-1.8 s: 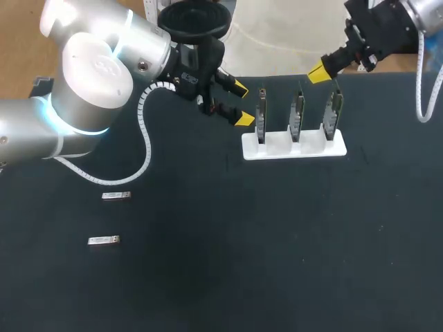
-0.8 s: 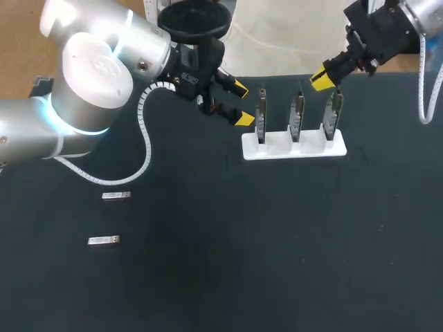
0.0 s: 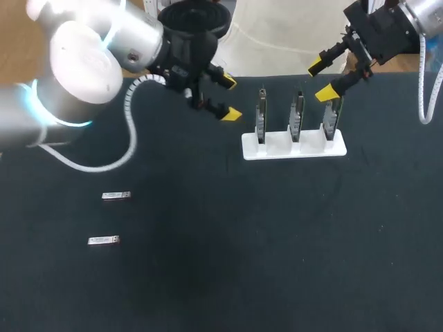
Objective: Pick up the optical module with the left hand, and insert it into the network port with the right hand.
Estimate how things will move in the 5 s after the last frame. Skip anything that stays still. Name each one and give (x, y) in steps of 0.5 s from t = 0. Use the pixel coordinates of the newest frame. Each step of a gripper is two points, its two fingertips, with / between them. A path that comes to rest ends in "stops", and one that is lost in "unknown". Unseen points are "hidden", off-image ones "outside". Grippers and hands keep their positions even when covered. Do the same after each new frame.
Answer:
silver optical module: (116, 196) (116, 196) (116, 196) (116, 196) (116, 196) (116, 196) (116, 196) (116, 196) (116, 196) (116, 196) (126, 171)
robot's left gripper: (234, 87)/(239, 115) (180, 109)/(183, 141) (136, 148)/(133, 184) (117, 169)/(112, 205) (107, 181)/(103, 218) (108, 181)/(105, 217) (107, 182)/(107, 215) (107, 185)/(107, 219) (110, 185)/(110, 218) (111, 188)/(109, 221) (112, 198)/(111, 211)

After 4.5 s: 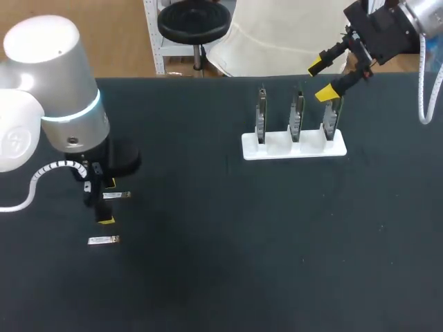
silver optical module: (116, 196) (126, 171) (135, 146) (145, 122) (191, 90) (238, 58) (278, 34) (289, 42) (300, 50) (307, 57) (307, 60)
robot's left gripper: (111, 188)/(109, 221) (112, 198)/(111, 211) (118, 191)/(119, 196) (139, 127)/(141, 131) (188, 49)/(191, 53) (243, 37)/(245, 41) (278, 41)/(280, 45) (292, 51)/(294, 54) (303, 60)/(304, 64) (306, 65)/(307, 68) (306, 68)/(308, 71)

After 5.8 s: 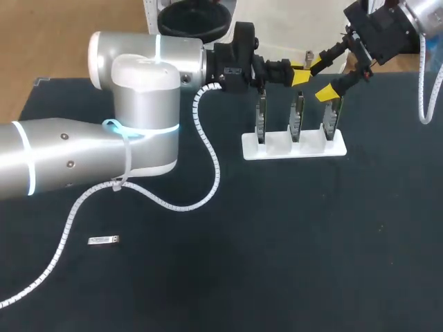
robot's right gripper: (318, 96)/(310, 73) (318, 96)/(310, 73) (318, 96)/(310, 73) (318, 96)/(310, 73) (320, 87)/(312, 62) (323, 74)/(313, 50) (315, 70)/(304, 46) (310, 70)/(300, 46) (310, 70)/(300, 47) (308, 66)/(301, 50) (304, 62)/(303, 58)

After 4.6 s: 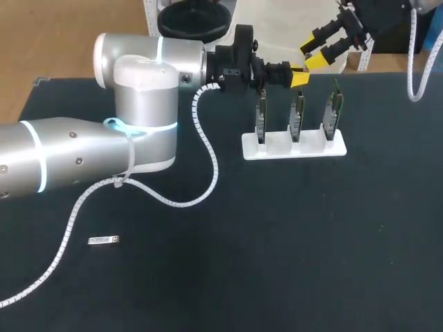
silver optical module: (306, 66) (305, 66) (305, 67) (306, 67) (307, 67) (307, 67) (306, 67) (307, 68) (303, 73) (303, 76) (301, 78)
robot's left gripper: (306, 74)/(307, 77) (305, 73)/(306, 76) (303, 66)/(310, 85) (294, 68)/(303, 92) (287, 75)/(297, 100) (288, 77)/(297, 102) (286, 82)/(295, 106) stops
robot's right gripper: (307, 65)/(302, 52) (304, 62)/(303, 58) (304, 62)/(303, 58) (305, 62)/(303, 58) (307, 62)/(305, 58) (307, 61)/(305, 58) (306, 61)/(305, 57) (306, 62)/(305, 58) (304, 66)/(303, 62) (304, 70)/(302, 66) (302, 74)/(301, 69)

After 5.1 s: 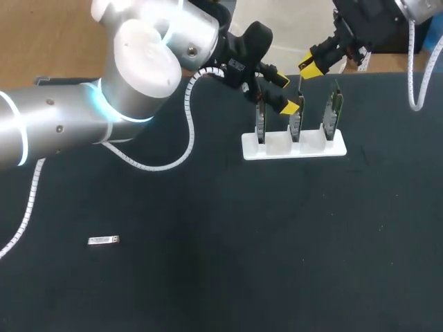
silver optical module: (301, 79) (300, 81) (300, 83) (300, 85) stops
robot's right gripper: (302, 74)/(300, 69) (301, 76)/(300, 72) (302, 78)/(300, 74) (301, 81)/(300, 77) (302, 85)/(299, 74) (307, 85)/(300, 59) (311, 72)/(302, 47) (299, 64)/(297, 60) (297, 65)/(296, 65) (297, 71)/(297, 71) (296, 72)/(296, 72)

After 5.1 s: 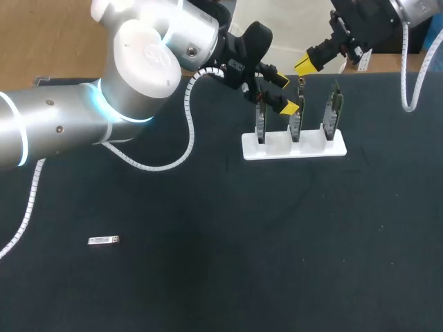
silver optical module: (300, 89) (300, 91) (300, 95) stops
robot's right gripper: (297, 71)/(297, 71) (299, 75)/(299, 75) (298, 82)/(298, 81) (297, 85)/(297, 85) (298, 87)/(297, 87) (300, 73)/(300, 72) (339, 70)/(339, 69) (358, 78)/(358, 78) (355, 81)/(355, 81) (352, 79)/(352, 79) (355, 84)/(349, 73)

